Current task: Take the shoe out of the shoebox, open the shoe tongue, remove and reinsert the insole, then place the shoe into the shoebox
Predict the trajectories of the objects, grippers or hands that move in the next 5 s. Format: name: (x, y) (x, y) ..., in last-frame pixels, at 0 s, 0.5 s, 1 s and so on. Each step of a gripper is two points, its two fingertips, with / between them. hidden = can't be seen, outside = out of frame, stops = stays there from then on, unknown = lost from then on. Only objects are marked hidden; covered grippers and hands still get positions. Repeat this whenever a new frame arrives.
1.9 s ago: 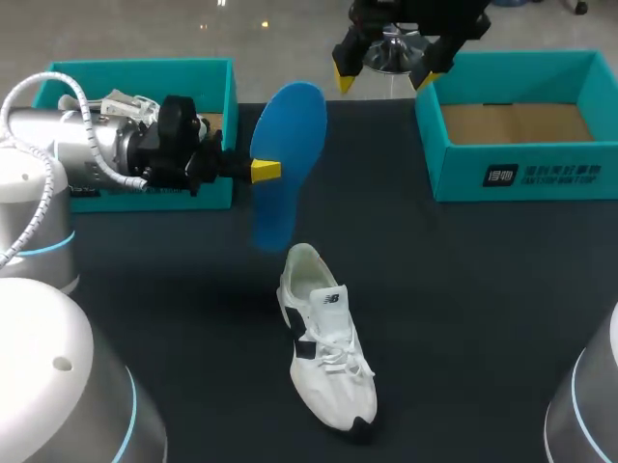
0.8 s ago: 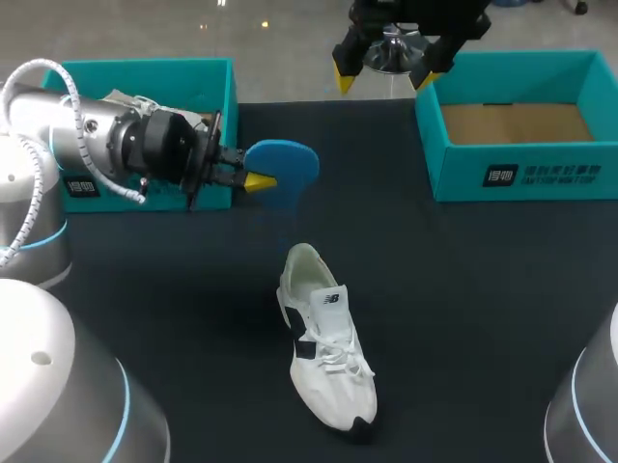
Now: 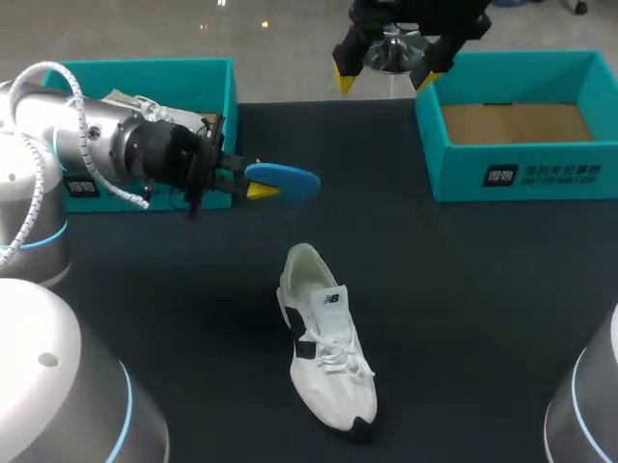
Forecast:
black and blue insole: (283, 182) (279, 167) (270, 161) (263, 150) (263, 155) (259, 149) (262, 143) (265, 137) stops
robot's left gripper: (279, 184)/(278, 188) (276, 165)/(275, 169) (269, 150)/(268, 154) (261, 142)/(260, 145) (259, 148)/(259, 151) (253, 141)/(253, 143) (258, 147)/(258, 148) (263, 136)/(263, 137) stops
robot's right gripper: (344, 89)/(409, 86) (344, 89)/(409, 86) (344, 89)/(409, 86) (344, 89)/(409, 86) (345, 90)/(410, 86) (345, 90)/(410, 86) (345, 90)/(410, 86) (345, 90)/(410, 86) (341, 58)/(399, 66) (357, 53)/(395, 78) (360, 72)/(377, 107)

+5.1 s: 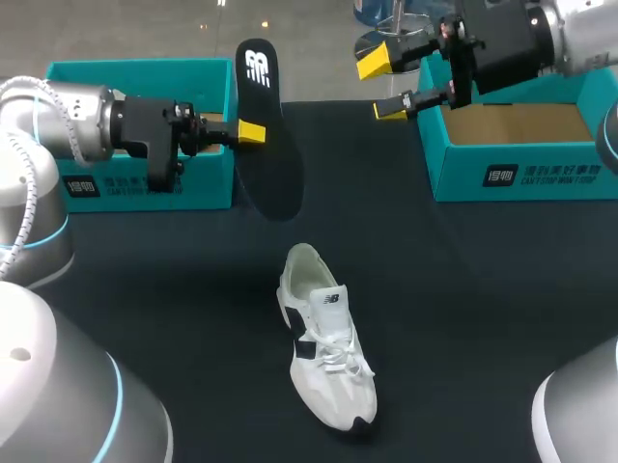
black and blue insole: (267, 134) (267, 134) (267, 134) (267, 134) (267, 134) (267, 134) (267, 134) (269, 133) (276, 130) (302, 135) (308, 132)
robot's left gripper: (263, 136)/(263, 137) (263, 136)/(263, 137) (263, 136)/(263, 137) (263, 136)/(263, 137) (263, 136)/(263, 137) (263, 136)/(263, 137) (263, 136)/(263, 137) (264, 135)/(264, 136) (263, 139)/(263, 143) (223, 156)/(213, 192) (208, 157)/(193, 197)
robot's right gripper: (360, 75)/(374, 110) (353, 91)/(375, 119) (331, 101)/(353, 121) (292, 111)/(312, 130) (263, 120)/(283, 140) (256, 125)/(270, 140) (259, 132)/(265, 138) (265, 130)/(269, 133) (273, 125)/(274, 127) (307, 134)/(308, 135) (310, 132)/(311, 133)

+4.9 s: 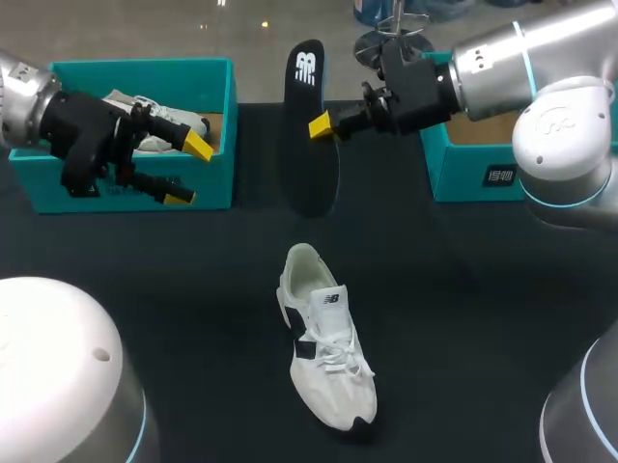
black and blue insole: (308, 132) (307, 132) (307, 132) (307, 132) (307, 132) (308, 133) (313, 142) (309, 171) (309, 182) (306, 189) (300, 205)
robot's left gripper: (208, 157)/(193, 196) (208, 154)/(190, 196) (179, 187)/(147, 231) (175, 209)/(137, 252) (167, 193)/(132, 233) (153, 216)/(127, 253) stops
robot's right gripper: (310, 132)/(311, 133) (309, 132)/(311, 133) (309, 132)/(310, 133) (309, 131)/(310, 132) (309, 132)/(310, 132) (309, 132)/(310, 133) (315, 145)/(315, 145) (312, 176)/(313, 176) (313, 182)/(314, 183) (307, 194)/(307, 195) (304, 210)/(304, 210)

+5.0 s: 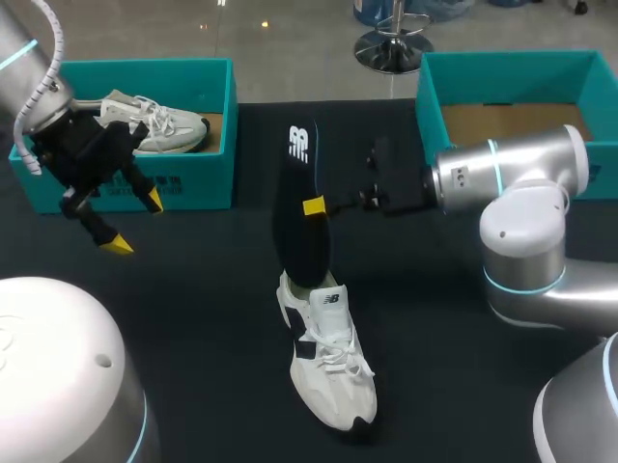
black and blue insole: (300, 205) (304, 218) (302, 236) (304, 253) (306, 263) (309, 277) (313, 277) (313, 281) (312, 293) (313, 302) (313, 314)
robot's right gripper: (304, 210)/(304, 210) (308, 223)/(308, 223) (306, 239)/(307, 239) (307, 257)/(308, 257) (308, 270)/(308, 270) (308, 288)/(310, 289) (307, 265)/(318, 268) (314, 259)/(315, 260) (311, 285)/(312, 285) (312, 265)/(318, 267) (313, 275)/(314, 275)

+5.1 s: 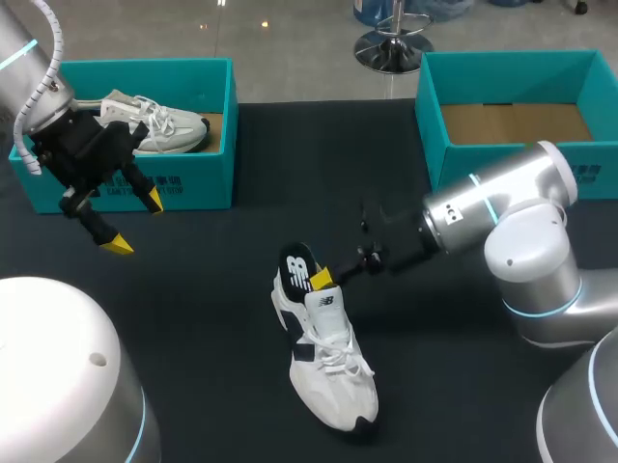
black and blue insole: (314, 322) (315, 324) (315, 326) (321, 347) stops
robot's right gripper: (312, 286)/(312, 286) (309, 278)/(316, 281) (309, 271)/(310, 271) (312, 298)/(312, 298) (308, 271)/(319, 274) (312, 228)/(341, 237) (308, 254)/(353, 264) (311, 261)/(336, 261) (308, 267)/(308, 267) (299, 288)/(299, 288) (298, 311)/(298, 311)

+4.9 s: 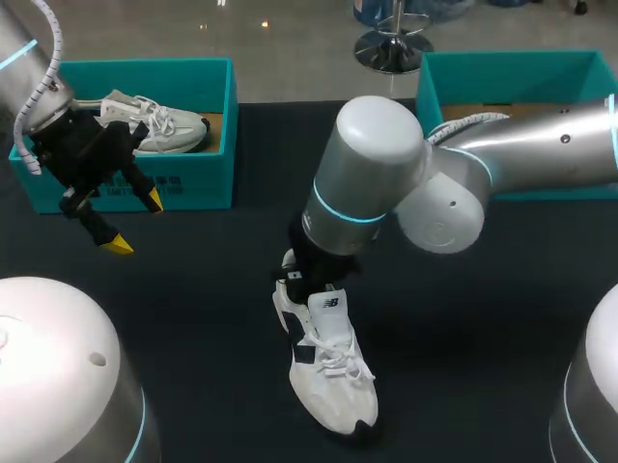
robot's right gripper: (299, 307)/(299, 307) (303, 310)/(303, 310) (320, 299)/(320, 299) (312, 312)/(313, 311) (291, 318)/(328, 310) (280, 319)/(327, 307) (287, 283)/(337, 271) (314, 298)/(329, 295) (316, 313)/(316, 313) (301, 301)/(301, 301) (302, 270)/(311, 262)

